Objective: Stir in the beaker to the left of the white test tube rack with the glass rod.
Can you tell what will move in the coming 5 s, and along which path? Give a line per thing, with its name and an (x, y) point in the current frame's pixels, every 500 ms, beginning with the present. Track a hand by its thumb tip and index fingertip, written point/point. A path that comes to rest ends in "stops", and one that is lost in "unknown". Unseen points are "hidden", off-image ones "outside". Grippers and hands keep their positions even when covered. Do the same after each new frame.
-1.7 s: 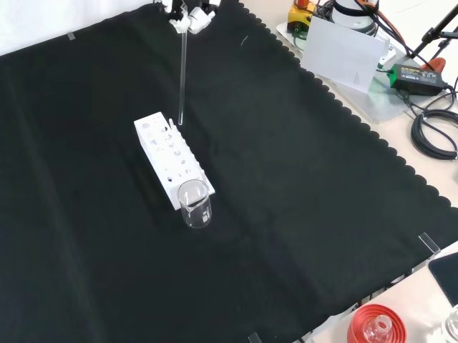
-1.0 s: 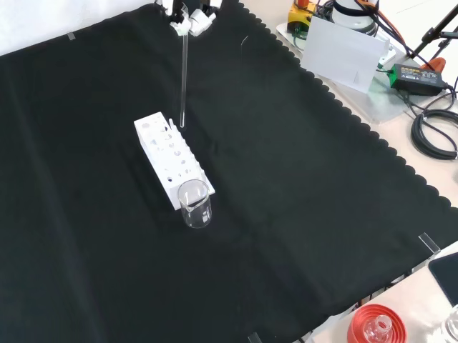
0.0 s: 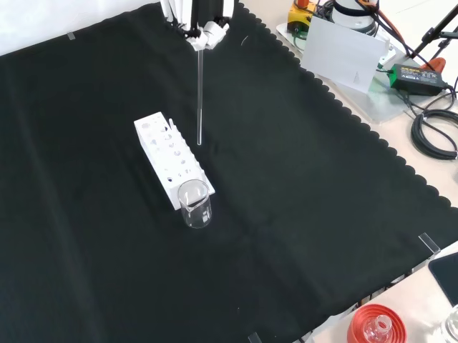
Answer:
glass rod: (200, 85) (206, 98) (208, 112) (204, 123) (198, 131) (189, 135) (186, 139) (190, 150) (192, 162) (193, 171) (186, 167)
five-fingered robot hand: (205, 41)/(199, 44) (212, 54)/(205, 58) (213, 67)/(207, 71) (208, 80)/(201, 84) (200, 89)/(194, 94) (191, 96)/(184, 101) (188, 101)/(181, 107) (190, 114)/(184, 121) (192, 129)/(186, 135) (194, 136)/(188, 143) (186, 134)/(181, 140)

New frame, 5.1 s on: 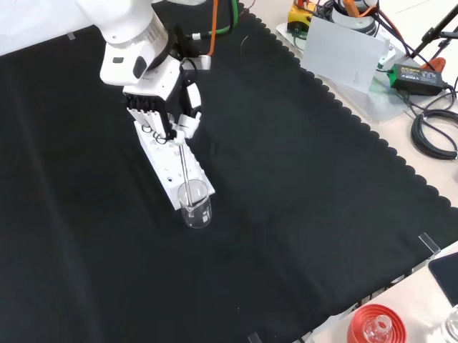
glass rod: (184, 166) (177, 158) (185, 159) (186, 165) (179, 163) (180, 158) (188, 157) (197, 165) (198, 175) (193, 173) (188, 166)
five-fingered robot hand: (185, 133)/(179, 139) (176, 122)/(170, 128) (185, 125)/(179, 131) (187, 130)/(181, 137) (180, 128)/(174, 134) (181, 122)/(175, 129) (189, 122)/(183, 128) (199, 131)/(194, 138) (201, 142)/(196, 149) (195, 140)/(190, 147) (189, 133)/(184, 139)

